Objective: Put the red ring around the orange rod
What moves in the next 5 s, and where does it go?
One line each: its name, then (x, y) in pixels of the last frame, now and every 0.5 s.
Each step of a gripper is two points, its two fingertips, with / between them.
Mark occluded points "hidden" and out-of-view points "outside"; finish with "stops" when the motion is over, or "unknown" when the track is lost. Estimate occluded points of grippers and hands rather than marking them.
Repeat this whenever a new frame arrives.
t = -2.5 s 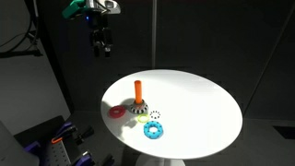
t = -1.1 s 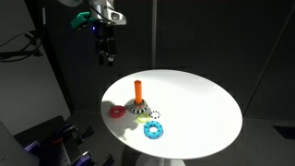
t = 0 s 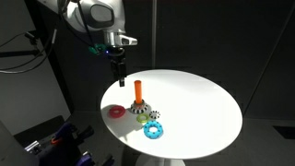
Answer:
red ring: (117, 112) (117, 112) (117, 112) (117, 112) (117, 112) (117, 112) (117, 112) (117, 112) (117, 112) (118, 112) (121, 107)
gripper: (122, 87)/(117, 82) (122, 87)/(117, 82) (124, 92)/(119, 86) (124, 99)/(120, 91) (121, 107)/(117, 97) (120, 113)/(116, 103) (122, 117)/(117, 107) (122, 119)/(117, 110) (122, 121)/(117, 113) (122, 120)/(120, 116) (125, 114)/(123, 111)

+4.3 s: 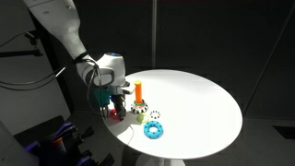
red ring: (118, 113) (120, 108) (122, 102) (124, 92) (128, 84) (131, 77) (134, 76) (136, 76) (137, 79) stops
gripper: (121, 121)/(119, 116) (124, 116)/(122, 113) (127, 108)/(124, 105) (128, 98)/(126, 95) (132, 90)/(129, 87) (136, 80)/(134, 78) (139, 77)/(137, 75) (141, 82)/(139, 80) (142, 83)/(139, 81) stops

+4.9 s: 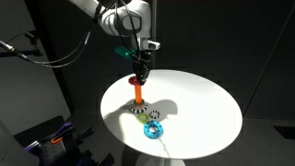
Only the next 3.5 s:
red ring: (137, 81) (137, 81) (137, 82) (137, 83) (138, 83) (138, 82) (137, 83) (139, 99)
gripper: (142, 86)/(139, 83) (142, 86)/(139, 84) (143, 86)/(138, 82) (145, 86)/(137, 80) (148, 85)/(140, 79) (152, 85)/(143, 79) stops

